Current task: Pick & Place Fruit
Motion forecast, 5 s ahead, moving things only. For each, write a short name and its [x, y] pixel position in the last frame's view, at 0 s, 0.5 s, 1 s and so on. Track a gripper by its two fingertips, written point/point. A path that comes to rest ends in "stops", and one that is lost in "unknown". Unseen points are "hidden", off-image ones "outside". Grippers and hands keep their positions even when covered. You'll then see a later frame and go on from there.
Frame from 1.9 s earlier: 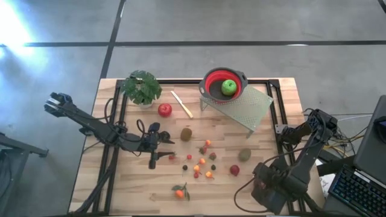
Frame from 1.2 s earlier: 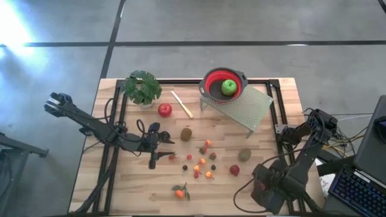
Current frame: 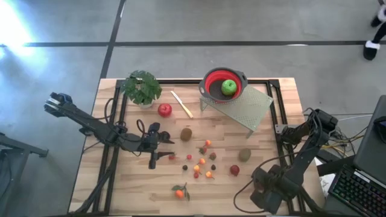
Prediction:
dark red apple: [257, 186] [250, 185] [247, 182] [246, 181] hidden hidden hidden [234, 178] [227, 160] [227, 158] [228, 151]
robot's right gripper: [257, 193]/[266, 181] [254, 195]/[262, 183] [254, 193]/[262, 180] [246, 190]/[252, 177] [246, 191]/[252, 179] [248, 194]/[253, 183] [245, 197]/[248, 185] [235, 187]/[238, 174] [228, 168]/[231, 156] [228, 167]/[231, 154] [228, 159]/[231, 147]

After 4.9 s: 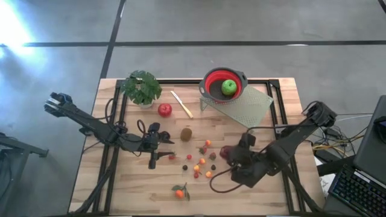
dark red apple: [228, 153] [228, 144] [227, 129] [226, 122] [227, 113] [228, 109] [229, 107] [230, 105] [230, 104] [230, 103] [228, 96]
robot's right gripper: [228, 161]/[231, 149] [228, 151]/[232, 138] [225, 137]/[231, 124] [224, 130]/[230, 118] [225, 121]/[232, 109] [226, 115]/[234, 104] [226, 112]/[234, 102] [227, 112]/[234, 102] [227, 112]/[234, 102] [227, 112]/[234, 102] [225, 102]/[233, 93]

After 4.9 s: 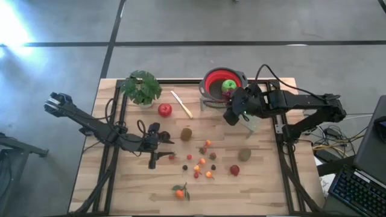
dark red apple: [230, 96] [222, 92] [216, 89] stops
robot's right gripper: [226, 104]/[235, 95] [219, 93]/[227, 84] [212, 94]/[221, 85] [213, 94]/[222, 84] [216, 99]/[222, 90] [215, 121]/[217, 112] [217, 139]/[218, 131] [222, 152]/[222, 147] [221, 165]/[221, 159] [219, 168]/[219, 163] [221, 176]/[220, 171]

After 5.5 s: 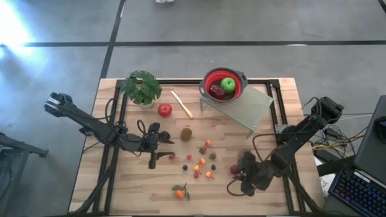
greenish brown kiwi: [244, 155] [244, 155] [244, 155] [245, 154] [245, 154] [245, 154] [241, 149] [239, 149] [239, 149] [239, 149] hidden
robot's right gripper: [234, 178]/[234, 174] [237, 164]/[240, 160] [238, 162]/[244, 156] [241, 158]/[249, 150] [242, 157]/[252, 148] [244, 155]/[253, 148] [240, 157]/[250, 149] [239, 154]/[246, 146] [236, 162]/[242, 154] [233, 159]/[239, 151] [232, 157]/[239, 149]

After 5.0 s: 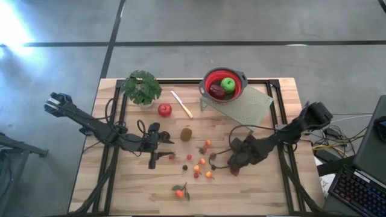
robot's right gripper: [232, 157]/[239, 149] [234, 157]/[239, 151] [233, 157]/[237, 151] [227, 157]/[231, 150] [221, 149]/[225, 140] [219, 119]/[224, 111] [221, 96]/[228, 89] [214, 82]/[221, 75] [212, 79]/[219, 73] [213, 79]/[221, 71] [214, 99]/[219, 92]

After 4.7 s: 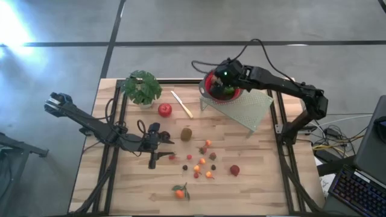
robot's left gripper: [174, 143]/[174, 153] [174, 143]/[174, 153] [174, 143]/[174, 153] [174, 143]/[174, 153] [174, 143]/[174, 153] [174, 143]/[174, 153] [174, 143]/[174, 153] [172, 130]/[174, 139] stops
robot's right gripper: [214, 84]/[220, 75] [214, 109]/[216, 103] [215, 128]/[216, 127] [225, 139]/[225, 139] [228, 139]/[228, 139] [238, 137]/[238, 137] [247, 135]/[247, 135] [252, 131]/[252, 131] [248, 127]/[248, 127] stops

